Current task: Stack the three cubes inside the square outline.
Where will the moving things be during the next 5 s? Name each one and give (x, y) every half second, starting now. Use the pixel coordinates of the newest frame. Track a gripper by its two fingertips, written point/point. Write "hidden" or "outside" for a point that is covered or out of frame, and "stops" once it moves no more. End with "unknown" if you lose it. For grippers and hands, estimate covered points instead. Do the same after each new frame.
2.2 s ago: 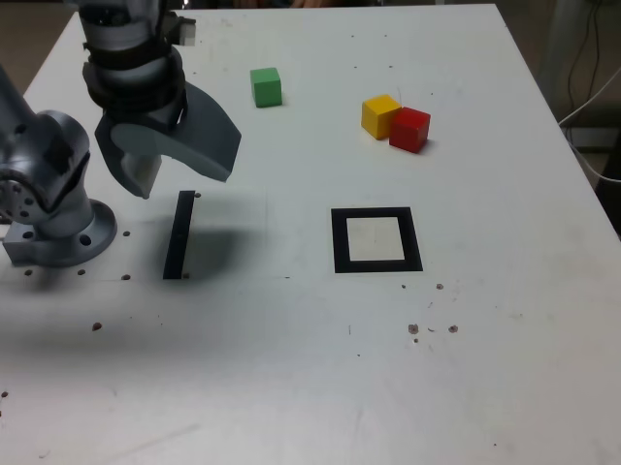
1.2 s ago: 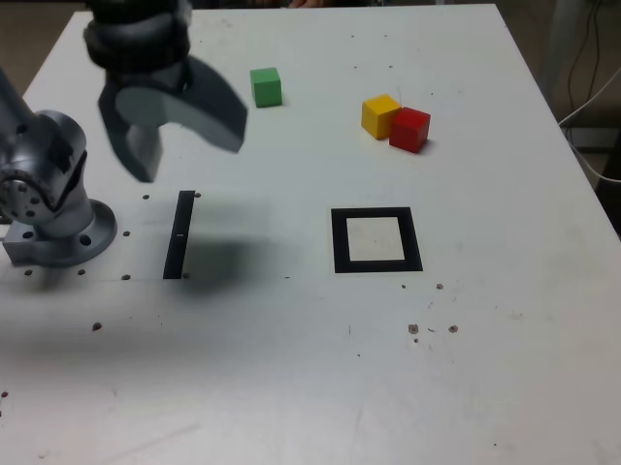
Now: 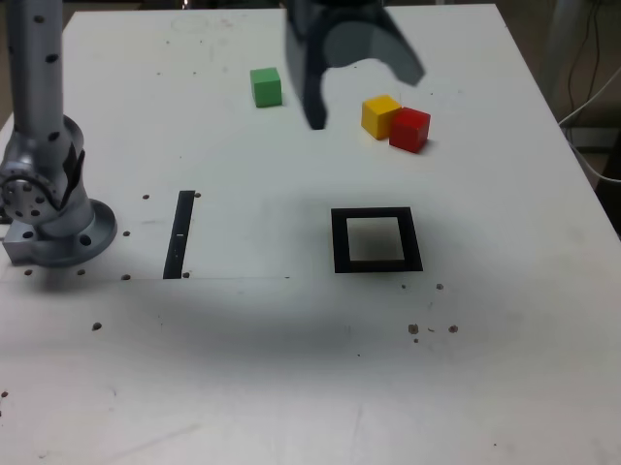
gripper: (405, 105)/(316, 112) (473, 104)/(397, 115) (441, 95)/(387, 110) (433, 112)/(388, 129) (431, 129)/(393, 146) (419, 134)/(394, 150) (408, 138)/(393, 148) (417, 141)/(403, 149) (414, 137)/(399, 145) (412, 129)/(397, 137) (424, 130)/(400, 143)

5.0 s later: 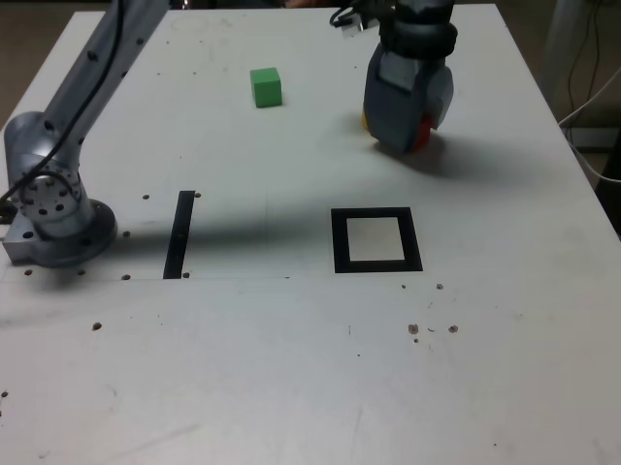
red cube: (410, 130) (411, 131) (411, 131) (411, 131) (409, 132) (412, 131) (398, 134) (382, 160) (376, 197) (372, 221) (370, 228)
gripper: (424, 130)/(400, 143) (439, 122)/(398, 146) (440, 121)/(403, 142) (431, 137)/(401, 153) (418, 142)/(401, 151) (414, 144)/(401, 151) (412, 149)/(397, 152) (377, 182)/(358, 182) (367, 221)/(348, 222) (378, 238)/(355, 239) (422, 238)/(349, 239)

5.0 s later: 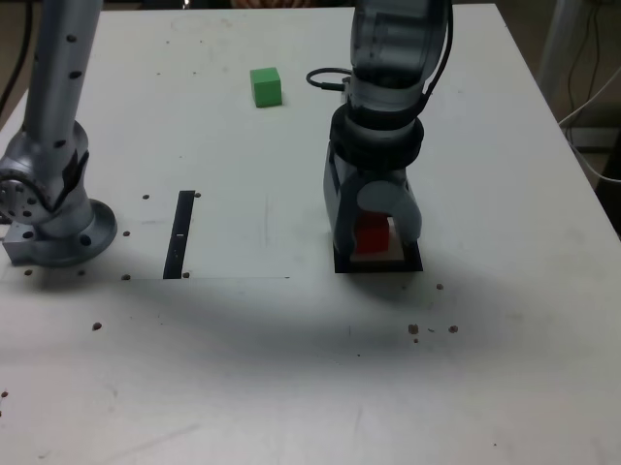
yellow cube: hidden (378, 118) (378, 118) (379, 118) (380, 118) (381, 117) (384, 110) (384, 129) (377, 172) (371, 199) (372, 199)
gripper: (422, 238)/(349, 239) (424, 197)/(341, 201) (434, 114)/(358, 121) (424, 105)/(362, 107) (404, 117)/(364, 117) (387, 125)/(366, 124) (382, 119)/(368, 118) (400, 130)/(381, 128) (377, 185)/(356, 181) (371, 213)/(349, 209) (383, 212)/(353, 208)

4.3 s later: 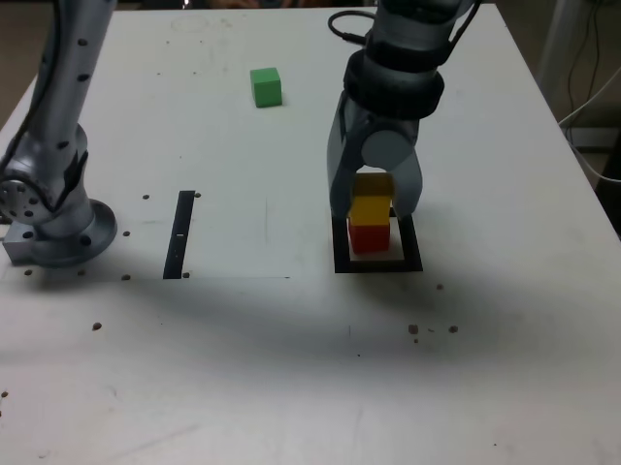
gripper: (373, 210)/(351, 207) (381, 213)/(352, 209) (388, 209)/(355, 205) (425, 217)/(350, 205) (423, 189)/(336, 177) (368, 92)/(289, 84) (308, 62)/(239, 53) (300, 89)/(237, 79) (281, 98)/(245, 93) (262, 97)/(249, 94) (266, 99)/(254, 96)

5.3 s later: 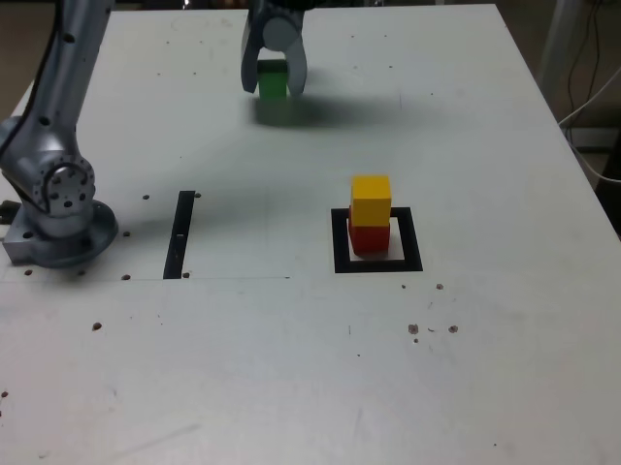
green cube: (273, 79) (306, 87) (334, 101) (346, 144) (355, 156) (363, 161) (369, 165) (368, 168) stops
gripper: (272, 88)/(260, 85) (316, 64)/(303, 61) (330, 120)/(315, 117) (341, 166)/(326, 162) (346, 179)/(329, 174) (366, 179)/(342, 172) (380, 192)/(347, 182) (425, 202)/(338, 175) (430, 195)/(340, 171) (422, 195)/(331, 170) (353, 162)/(259, 134)

